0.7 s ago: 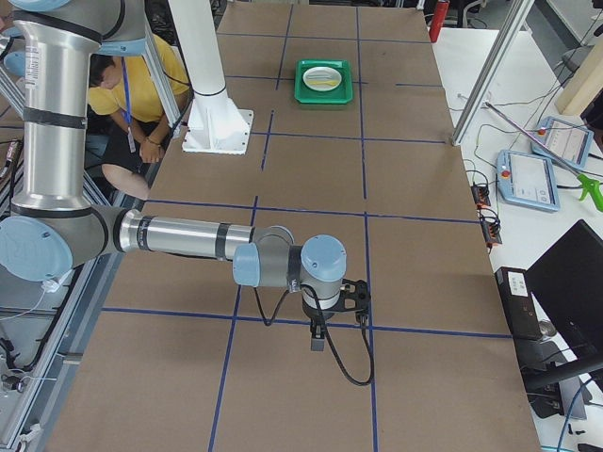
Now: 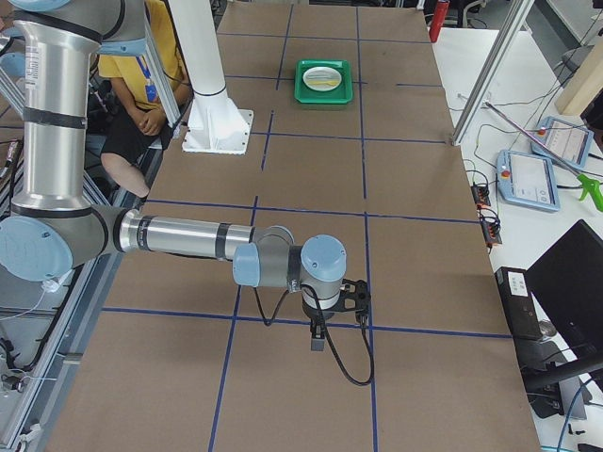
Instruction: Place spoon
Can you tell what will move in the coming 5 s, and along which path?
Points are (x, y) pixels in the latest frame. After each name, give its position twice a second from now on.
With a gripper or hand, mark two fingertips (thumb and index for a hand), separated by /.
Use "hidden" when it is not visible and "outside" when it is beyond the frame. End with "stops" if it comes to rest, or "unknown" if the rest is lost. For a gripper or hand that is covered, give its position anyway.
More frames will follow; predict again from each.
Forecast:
right gripper: outside outside outside (334, 68)/(334, 65) (331, 72)/(331, 69) (328, 78)/(328, 75) (325, 84)/(325, 81) stops
hand on the left: (149, 121)/(148, 131) (149, 121)/(147, 131) (149, 121)/(147, 131) (149, 121)/(147, 129) (149, 118)/(147, 126) (149, 113)/(146, 122) stops
hand on the right: (142, 121)/(141, 131) (148, 121)/(146, 131) (152, 121)/(149, 131) (152, 120)/(147, 130) (151, 117)/(146, 127) stops

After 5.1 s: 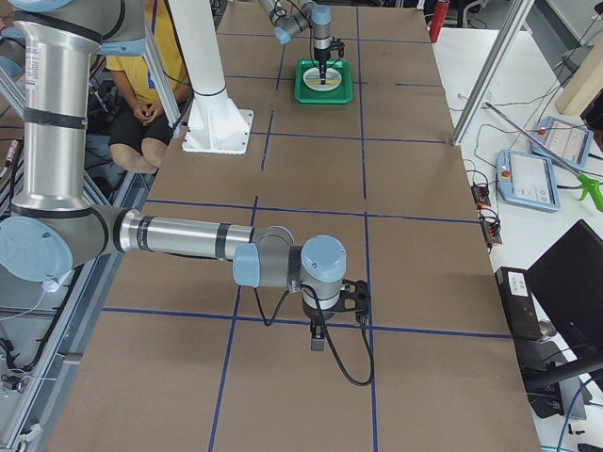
yellow plastic spoon: (322, 82) (322, 87) (321, 92) stops
right gripper: (323, 84)/(323, 82) (322, 88)/(322, 86) (321, 93)/(321, 91) (325, 81)/(325, 79) (330, 68)/(330, 66) (334, 58)/(334, 56) outside outside outside outside outside

